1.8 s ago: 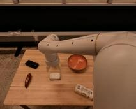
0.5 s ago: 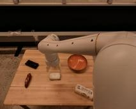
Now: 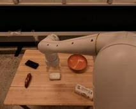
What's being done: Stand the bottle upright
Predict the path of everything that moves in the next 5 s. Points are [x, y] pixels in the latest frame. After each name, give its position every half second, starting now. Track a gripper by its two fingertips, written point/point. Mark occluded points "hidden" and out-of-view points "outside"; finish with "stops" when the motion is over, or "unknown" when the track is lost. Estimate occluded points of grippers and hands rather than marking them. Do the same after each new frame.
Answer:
clear plastic bottle with white label and cap: [87, 92] [87, 92] [87, 92] [87, 92] [87, 92] [87, 92] [87, 92] [87, 92] [87, 92] [87, 91] [85, 90]
robot's right gripper: [48, 72]/[61, 70] [48, 72]/[61, 70] [55, 71]/[68, 70] [70, 73]/[83, 73] [82, 79]/[95, 78] [89, 88]/[101, 88] [85, 93]/[97, 91] [82, 94]/[94, 91] [83, 93]/[94, 90] [83, 94]/[93, 91] [85, 91]/[86, 90]

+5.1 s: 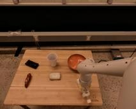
clear plastic bottle with white label and cap: [84, 90] [78, 87] [76, 86] [75, 86] [74, 85] [74, 85] [75, 84] stops
robot's right gripper: [84, 90]/[85, 90] [77, 87]/[78, 87] [76, 87]/[77, 86] [71, 83]/[73, 83] [68, 85]/[77, 82] [68, 86]/[81, 83] [69, 87]/[82, 84] [69, 86]/[83, 84] [70, 84]/[83, 82] [71, 83]/[84, 81] [71, 85]/[83, 82]

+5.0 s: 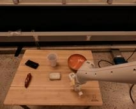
clear plastic bottle with white label and cap: [75, 84] [75, 84] [75, 84] [75, 84] [75, 84] [75, 84] [75, 84] [75, 83] [75, 81] [76, 79] [78, 79]
robot's right gripper: [71, 85]/[83, 82] [70, 85]/[83, 82] [70, 86]/[82, 83] [70, 87]/[82, 84] [71, 87]/[83, 85] [70, 88]/[82, 85] [72, 87]/[79, 85] [75, 86]/[76, 86] [76, 84]/[77, 83] [77, 81]/[78, 80] [80, 81]/[81, 81]

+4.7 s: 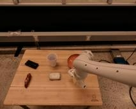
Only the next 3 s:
clear plastic bottle with white label and cap: [77, 78] [78, 79] [80, 80] [82, 82] [85, 85] [91, 87] [93, 88]
robot's right gripper: [78, 81]/[79, 80] [81, 81]/[81, 81] [81, 82]/[82, 82] [83, 84]/[83, 84] [88, 88]/[88, 87] [92, 90]/[93, 89] [94, 91]/[95, 90]

